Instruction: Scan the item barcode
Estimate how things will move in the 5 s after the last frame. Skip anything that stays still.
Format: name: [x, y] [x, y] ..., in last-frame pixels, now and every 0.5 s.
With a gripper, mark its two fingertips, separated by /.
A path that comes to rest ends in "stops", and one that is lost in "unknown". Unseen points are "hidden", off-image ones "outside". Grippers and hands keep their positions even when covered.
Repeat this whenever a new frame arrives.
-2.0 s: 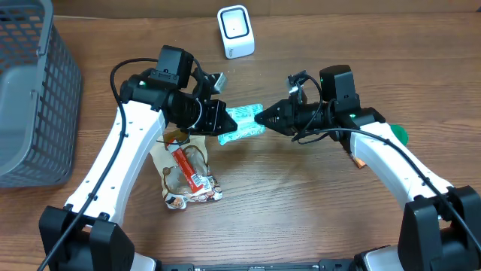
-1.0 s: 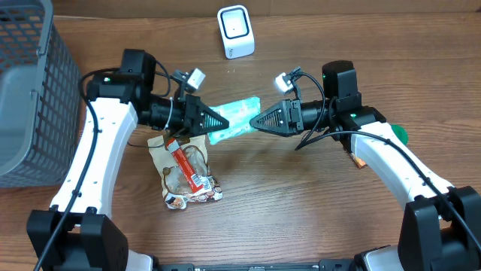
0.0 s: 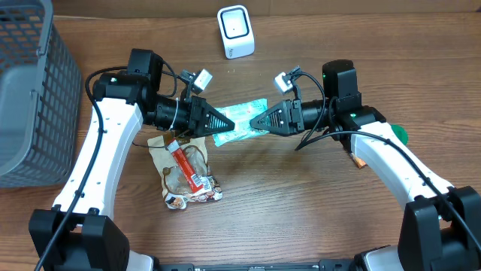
robot's left gripper: [231, 126]/[231, 126] [230, 127]/[230, 127] [230, 127]/[230, 127] [230, 126]/[230, 126] [230, 127]/[230, 127] [230, 127]/[230, 127] [229, 127]/[230, 127] [228, 127]/[228, 127] [227, 129]/[227, 129] [226, 127]/[227, 127] [217, 97]/[236, 101]
robot's right gripper: [252, 125]/[253, 125] [251, 114]/[252, 114] [251, 110]/[251, 110] [251, 106]/[251, 106] [252, 120]/[252, 120] [245, 123]/[246, 123] [244, 124]/[245, 123] [244, 129]/[246, 128] [248, 125]/[250, 124] [250, 123]/[250, 123] [251, 121]/[251, 121]

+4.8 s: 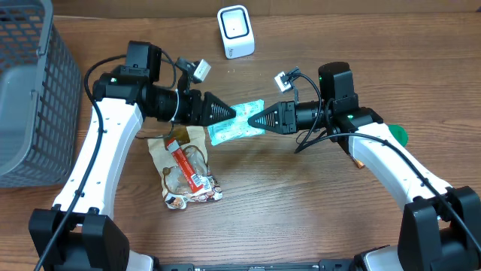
teal packet: [236, 122] [238, 119] [242, 106] [254, 50] [253, 19] [243, 5] [262, 22] [280, 40] [298, 57] [305, 102] [313, 147]
robot's left gripper: [221, 114]/[233, 113] [180, 75]/[210, 77] [113, 77]/[153, 73] [109, 78]/[149, 73] stops
robot's right gripper: [250, 122]/[251, 122] [251, 121]/[251, 121] [254, 116]/[254, 116] [271, 64]/[271, 64] [277, 4]/[277, 4] [254, 10]/[254, 10] [251, 21]/[251, 21] [253, 23]/[253, 23] [316, 66]/[317, 66] [326, 145]/[326, 145] [314, 135]/[341, 113]

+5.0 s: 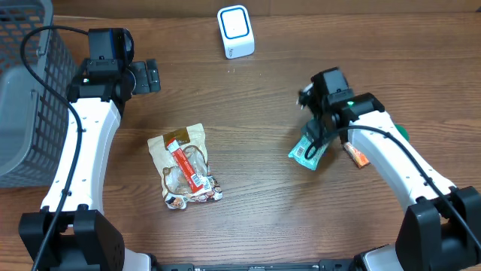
teal packet: [313, 147] [313, 147] [313, 146] [322, 143] [327, 141] stops
robot's right gripper: [314, 135]/[341, 113] [281, 126]/[295, 125] [281, 148]/[296, 149] [297, 148]/[314, 149] [229, 146]/[241, 143] [171, 159]/[184, 150] [179, 162]/[190, 154] [179, 168]/[189, 160] [180, 168]/[190, 161] [181, 166]/[185, 163] [184, 166]/[191, 161]

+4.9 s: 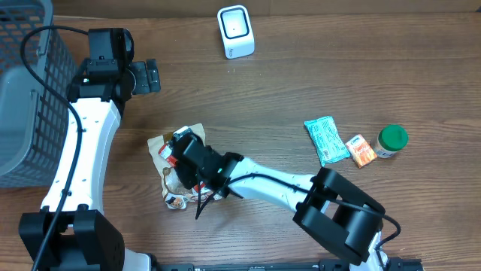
red stick sachet: [181, 168] [181, 172] [180, 172] [185, 168] [185, 165] [184, 165] [184, 165] [183, 165] [213, 148] [245, 150] [246, 147]
robot's right gripper: [181, 167]/[189, 161] [184, 169]/[190, 165] [187, 168]/[187, 168] [195, 154]/[195, 154] [202, 154]/[215, 147] [205, 164]/[218, 161] [204, 166]/[215, 164] [204, 166]/[205, 166] [224, 146]/[224, 146] [266, 140]/[279, 139] [266, 132]/[268, 132]

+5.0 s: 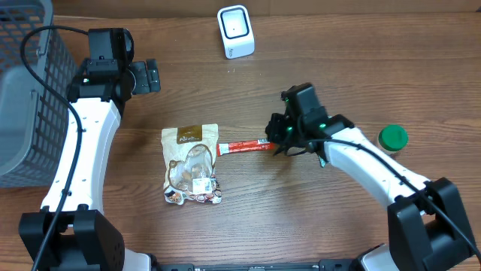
red stick sachet: [246, 147] [245, 147] [243, 142] [243, 142] [243, 142] [244, 143] [247, 147] [249, 151] [251, 153] [252, 148] [246, 116]
robot's right gripper: [266, 132]/[268, 132] [255, 163]/[255, 163] [266, 129]/[266, 129] [243, 121]/[245, 122] [226, 152]/[228, 153] [247, 168]/[250, 168] [267, 168]/[274, 167] [265, 169]/[275, 165] [261, 170]/[269, 167] [265, 169]/[265, 169] [264, 134]/[264, 134]

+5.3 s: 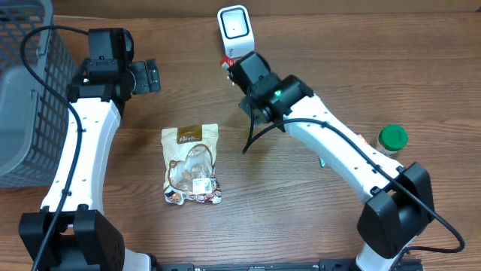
red stick sachet: [240, 80] [246, 57] [251, 35] [257, 27] [257, 26] [258, 9] hidden hidden hidden [331, 133] [331, 132]
robot's right gripper: [264, 93]/[264, 93] [277, 11]/[277, 11] [272, 14]/[272, 14] [274, 36]/[274, 36] [273, 38]/[273, 38] [268, 17]/[268, 17] [302, 52]/[302, 52] [335, 123]/[335, 123] [334, 140]/[340, 140] [299, 129]/[311, 130] [218, 146]/[233, 144]

